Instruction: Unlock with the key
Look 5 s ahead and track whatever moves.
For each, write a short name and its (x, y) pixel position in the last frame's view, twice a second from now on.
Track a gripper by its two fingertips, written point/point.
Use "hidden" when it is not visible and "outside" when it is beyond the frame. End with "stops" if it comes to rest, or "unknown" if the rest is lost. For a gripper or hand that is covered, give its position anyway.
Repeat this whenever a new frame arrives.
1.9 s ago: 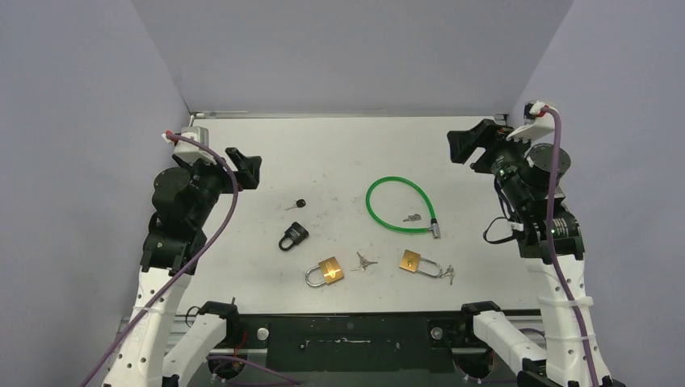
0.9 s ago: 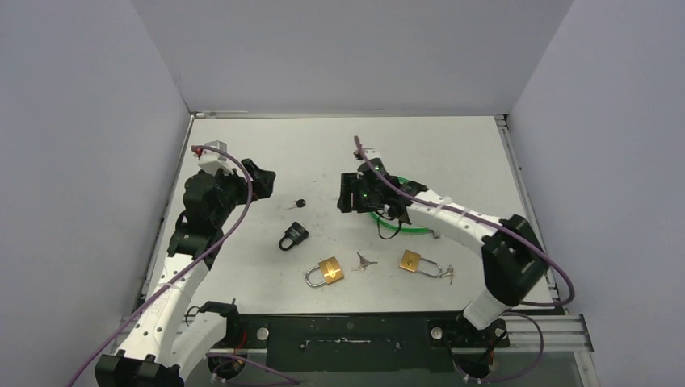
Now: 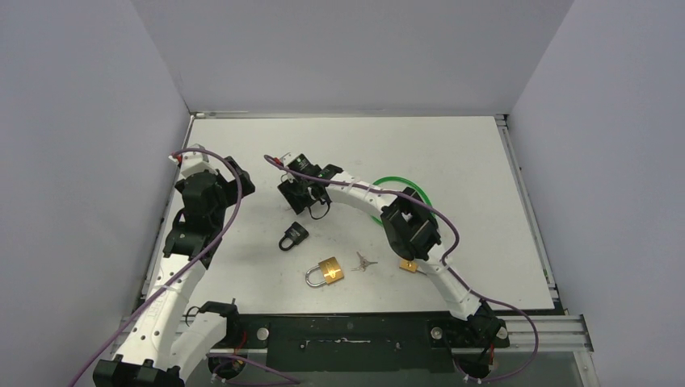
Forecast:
black-headed key: hidden hidden hidden hidden hidden hidden (336, 218) (334, 216) (331, 216) (332, 209) (337, 200)
robot's left gripper: (218, 186)/(246, 172) (217, 186)/(246, 172) (217, 186)/(246, 173) (216, 185)/(246, 172) (216, 186)/(245, 173) (223, 187)/(252, 175) (288, 200)/(310, 191) (326, 209)/(335, 202) (337, 211)/(337, 211) (336, 196)/(336, 196) (339, 190)/(339, 190)
robot's right gripper: (294, 208)/(307, 198) (293, 201)/(302, 194) (302, 202)/(304, 201) (318, 220)/(324, 216) (323, 223)/(328, 220) (330, 226)/(335, 223) (336, 226)/(341, 223) (331, 220)/(336, 218) (329, 219)/(334, 216) (339, 204)/(348, 201) (339, 196)/(342, 195)

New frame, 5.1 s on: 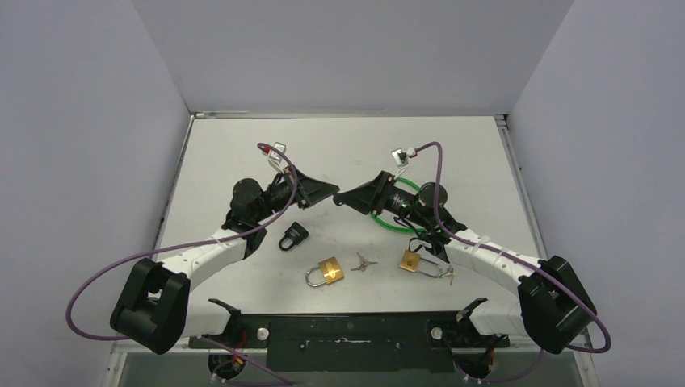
black-headed key: (338, 198) (338, 196) (341, 195) (347, 199) (352, 204) (357, 210) (358, 211) (358, 211) (359, 211) (360, 214) (361, 217)
black padlock: (293, 236) (293, 236) (293, 236) (295, 234) (297, 230) (299, 226) (301, 223) (299, 222) (298, 217) stops
robot's left gripper: (339, 188)/(339, 188) (339, 186)/(339, 186) (329, 187)/(338, 180) (282, 227)/(305, 214) (282, 241)/(301, 230) (293, 226)/(306, 221) (299, 217)/(316, 210) (295, 228)/(316, 219) (295, 206)/(316, 199) (303, 206)/(316, 204) (297, 204)/(319, 199)
robot's right gripper: (337, 197)/(341, 196) (334, 200)/(335, 199) (338, 201)/(339, 201) (353, 215)/(354, 215) (356, 216)/(357, 216) (358, 217)/(358, 217) (358, 218)/(359, 218) (358, 218)/(359, 218) (359, 218)/(360, 218) stops

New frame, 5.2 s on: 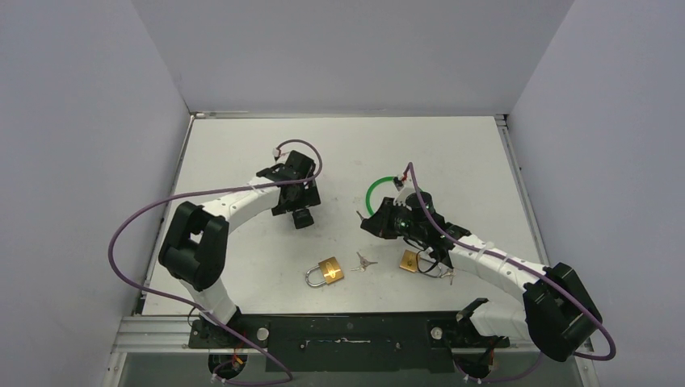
black-headed key: (362, 218) (359, 217) (352, 223) (343, 226) (334, 223) (327, 221) (321, 219) (313, 216) hidden hidden hidden
black padlock: (301, 215) (301, 216) (305, 215) (314, 206) (314, 203) (310, 204) (305, 204) (300, 204) (297, 204) (301, 199) (308, 190)
robot's left gripper: (288, 211)/(313, 204) (289, 225)/(315, 218) (299, 223)/(313, 219) (321, 201)/(332, 192) (318, 211)/(327, 200) (314, 213)/(323, 201) (312, 213)/(321, 201) (304, 211)/(312, 198) (306, 214)/(313, 201) (315, 204)/(320, 191) (316, 183)/(325, 174)
robot's right gripper: (362, 226)/(363, 226) (360, 227)/(361, 227) (357, 227)/(358, 227) (341, 239)/(341, 239) (335, 226)/(336, 226) (327, 227)/(327, 227) (322, 225)/(322, 225) (311, 220)/(312, 220) (307, 216)/(308, 216) (314, 209)/(315, 209) (321, 191)/(325, 200)

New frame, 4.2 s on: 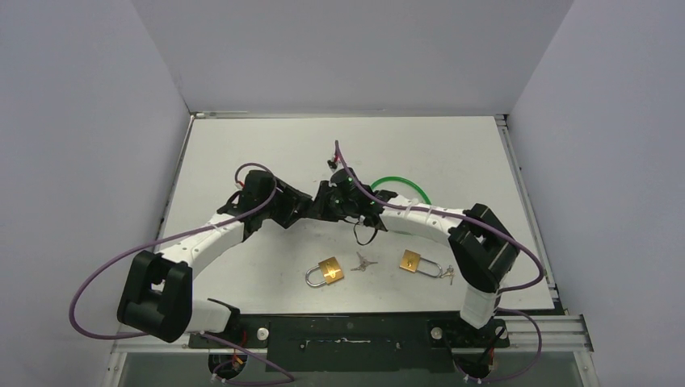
black padlock: (296, 204) (304, 195) (311, 186) (319, 178) (319, 194) (323, 194) (329, 188) (335, 183) (339, 180) (335, 182) (324, 193)
robot's left gripper: (306, 212)/(312, 199) (318, 191)/(324, 180) (306, 172)/(318, 168) (312, 178)/(325, 186) (315, 192)/(324, 206) (312, 195)/(321, 210) (317, 196)/(327, 208) (327, 180)/(334, 191) (332, 179)/(336, 189) (322, 180)/(331, 188) (305, 191)/(318, 195)
robot's right gripper: (307, 215)/(308, 215) (317, 199)/(317, 199) (342, 189)/(349, 196) (346, 169)/(361, 170) (328, 178)/(345, 178) (332, 189)/(343, 188) (356, 176)/(370, 176) (356, 179)/(364, 174) (347, 169)/(349, 166) (349, 174)/(349, 174) (342, 189)/(351, 191)

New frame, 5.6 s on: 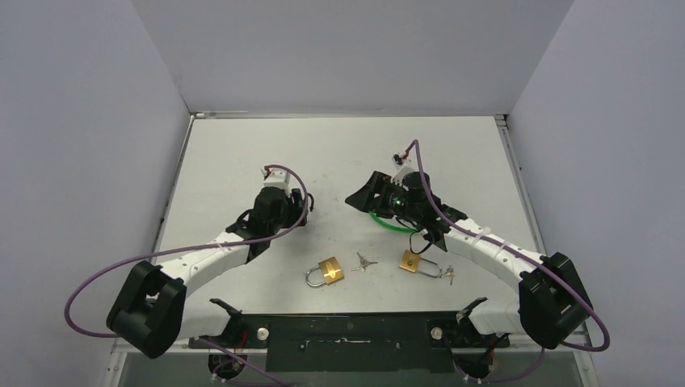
black padlock: (303, 207) hidden hidden (279, 211) (279, 211) (279, 211) (279, 211) (279, 211) hidden hidden hidden
bunch of silver keys: (364, 262) (364, 262) (364, 262) (364, 262) (364, 262) (364, 262) (363, 261) (361, 259) (354, 256) (341, 252) (339, 253)
robot's left gripper: (291, 209)/(306, 209) (272, 210)/(286, 206) (270, 211)/(285, 207) (269, 215)/(290, 208) (263, 191)/(286, 184) (272, 192)/(294, 188) (275, 193)/(296, 189) (290, 199)/(307, 194) (320, 226)/(333, 218) (334, 231)/(343, 223) (318, 232)/(327, 225)
robot's right gripper: (347, 200)/(361, 204) (355, 216)/(370, 219) (367, 229)/(384, 230) (370, 231)/(387, 232) (360, 248)/(374, 246) (357, 261)/(365, 258) (358, 259)/(360, 259) (354, 244)/(356, 244) (351, 243)/(352, 242) (341, 241)/(341, 241) (338, 246)/(346, 244)

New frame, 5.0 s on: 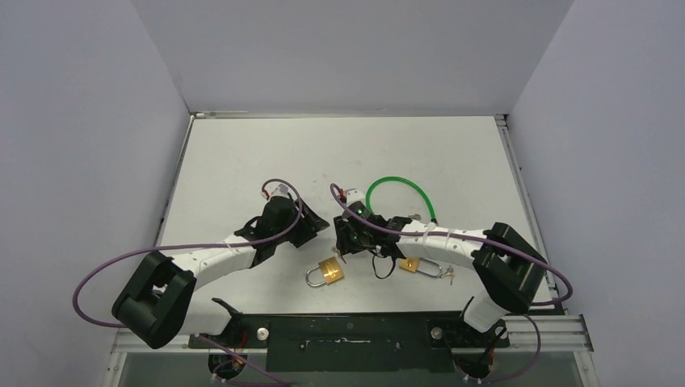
bunch of silver keys: (339, 253) (340, 254) (340, 254) hidden hidden (325, 240) (322, 232) (318, 209) (323, 182) stops
robot's left gripper: (319, 233)/(328, 225) (310, 233)/(320, 226) (307, 233)/(316, 225) (306, 232)/(315, 225) (310, 233)/(324, 220) (324, 229)/(331, 223) (330, 225)/(330, 225) (325, 196)/(325, 196) (333, 155)/(333, 155) stops
robot's right gripper: (338, 246)/(346, 243) (333, 248)/(341, 246) (330, 250)/(337, 247) (335, 245)/(335, 245) (330, 238)/(330, 238) (320, 239)/(320, 239) (321, 237)/(321, 237) (317, 219)/(335, 211) (333, 175)/(342, 170) (329, 174)/(331, 169) (324, 174)/(324, 174)

